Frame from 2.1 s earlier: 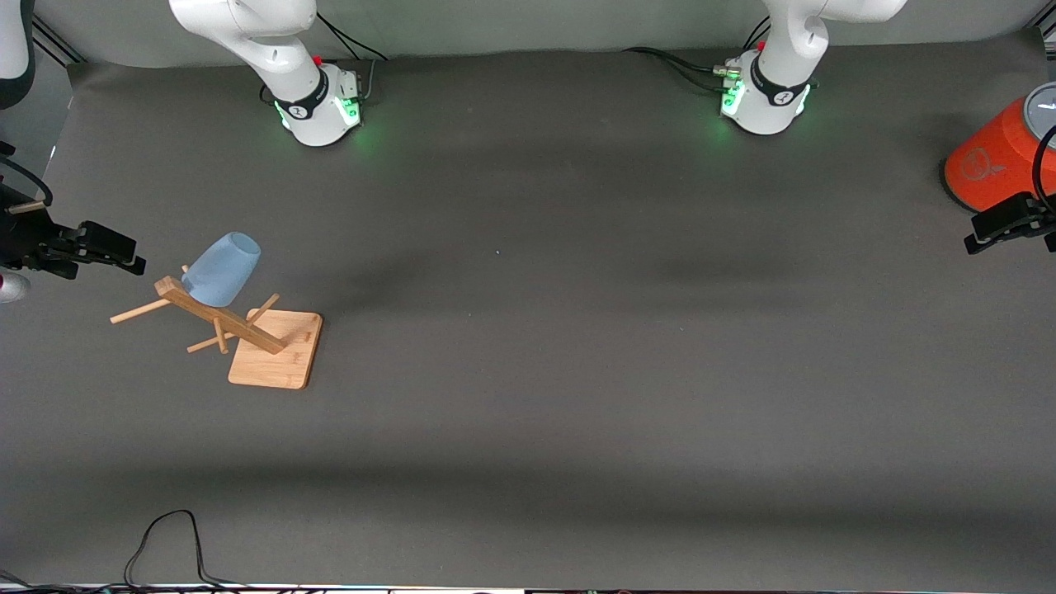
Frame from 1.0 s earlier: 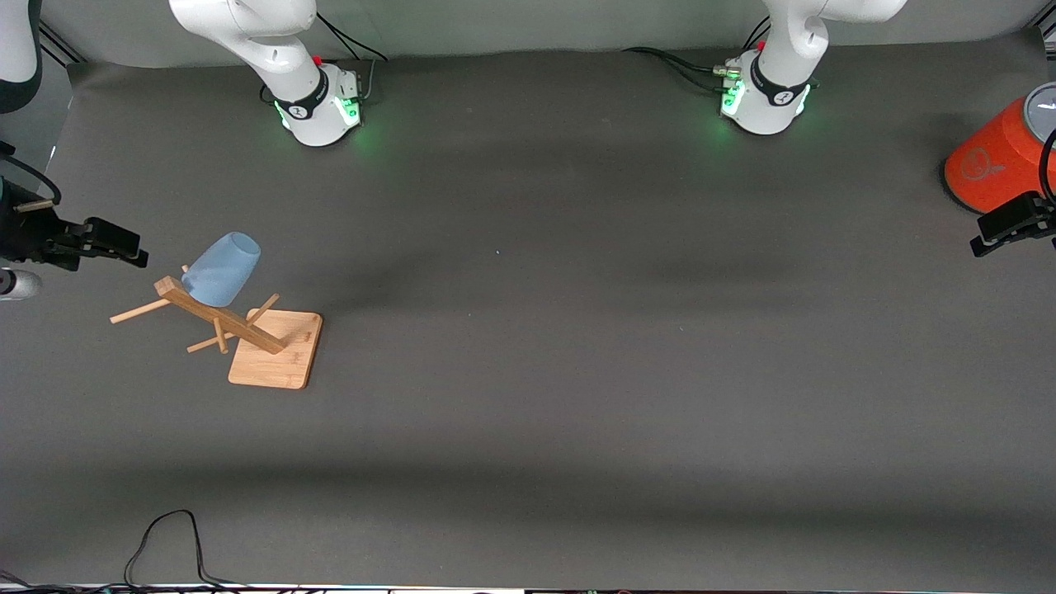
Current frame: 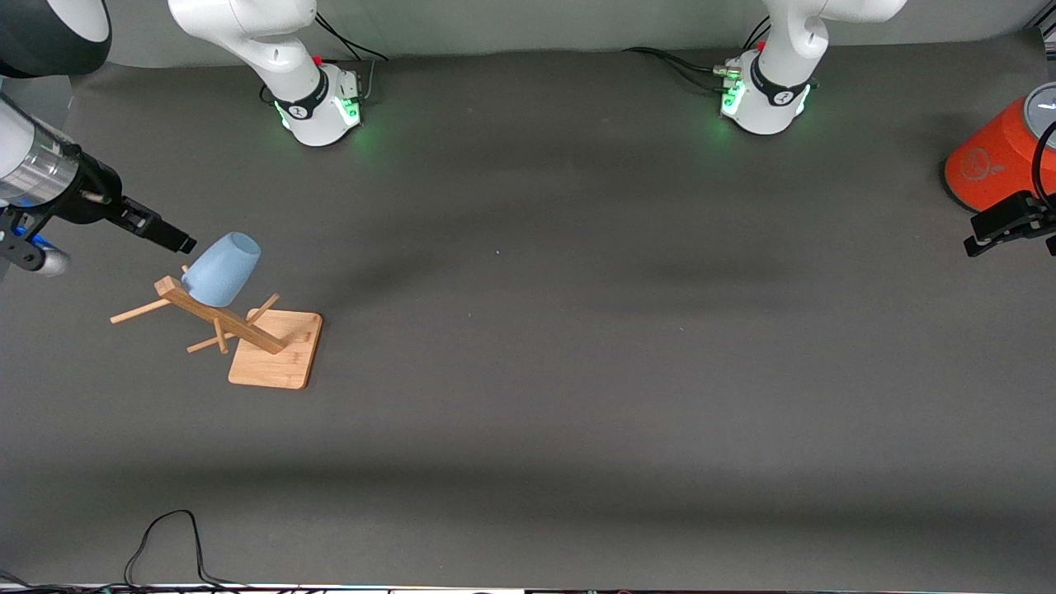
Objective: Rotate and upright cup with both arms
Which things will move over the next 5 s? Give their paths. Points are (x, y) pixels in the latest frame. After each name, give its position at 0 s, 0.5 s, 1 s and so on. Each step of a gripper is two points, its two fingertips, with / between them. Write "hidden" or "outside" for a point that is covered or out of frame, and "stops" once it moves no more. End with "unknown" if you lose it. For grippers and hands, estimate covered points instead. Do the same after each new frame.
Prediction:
light blue cup: (221, 269) (221, 269) (222, 269) (223, 269) (224, 269) (226, 266) (240, 247) (288, 216) (405, 204) (510, 217) (561, 234)
robot's right gripper: (143, 219)/(190, 246) (157, 216)/(188, 256) (193, 243)/(220, 282) (213, 252)/(238, 290) (218, 256)/(239, 287) (217, 255)/(238, 286) (227, 236)/(250, 266) (281, 203)/(306, 234) (389, 190)/(410, 225) (512, 200)/(522, 238) (560, 218)/(562, 254)

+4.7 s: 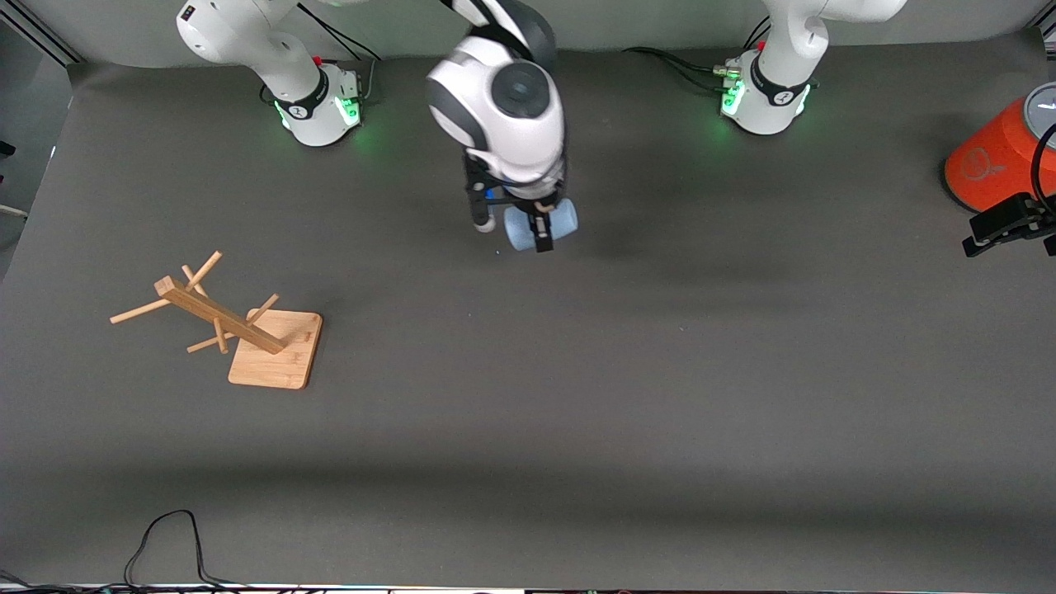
light blue cup: (541, 224) (572, 240) (586, 249) (589, 259) (588, 264) (587, 267) stops
robot's left gripper: (970, 250)/(1046, 249) (974, 259)/(1049, 256) (976, 277)/(1046, 269) (972, 279)/(1042, 271) (973, 281)/(1041, 271) (973, 285)/(1038, 273) (887, 297)/(953, 287) (742, 295)/(803, 286) (644, 271)/(697, 253) (562, 262)/(602, 243) (552, 257)/(587, 239)
robot's right gripper: (535, 208)/(542, 245) (568, 225)/(569, 259) (582, 235)/(584, 267) (578, 243)/(579, 278) (577, 245)/(578, 283) (580, 245)/(579, 286) (517, 226)/(523, 276) (334, 231)/(366, 277) (163, 251)/(214, 270) (88, 262)/(151, 258) (72, 263)/(137, 258)

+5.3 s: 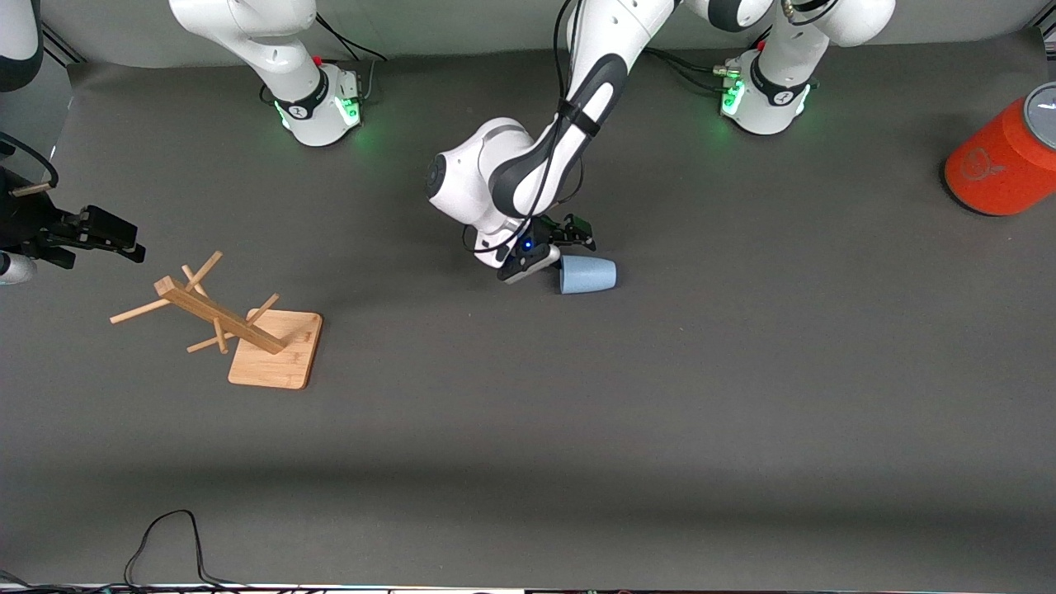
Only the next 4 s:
light blue cup: (587, 274) (591, 274) (579, 276) hidden hidden hidden hidden (559, 280) (559, 280)
robot's left gripper: (561, 264)/(593, 247) (578, 262)/(587, 257) (584, 259)/(586, 257) (596, 269)/(598, 268) (575, 281)/(578, 281) (560, 274)/(568, 273) (555, 272)/(597, 266) (663, 320)/(718, 305) (868, 312)/(935, 309)

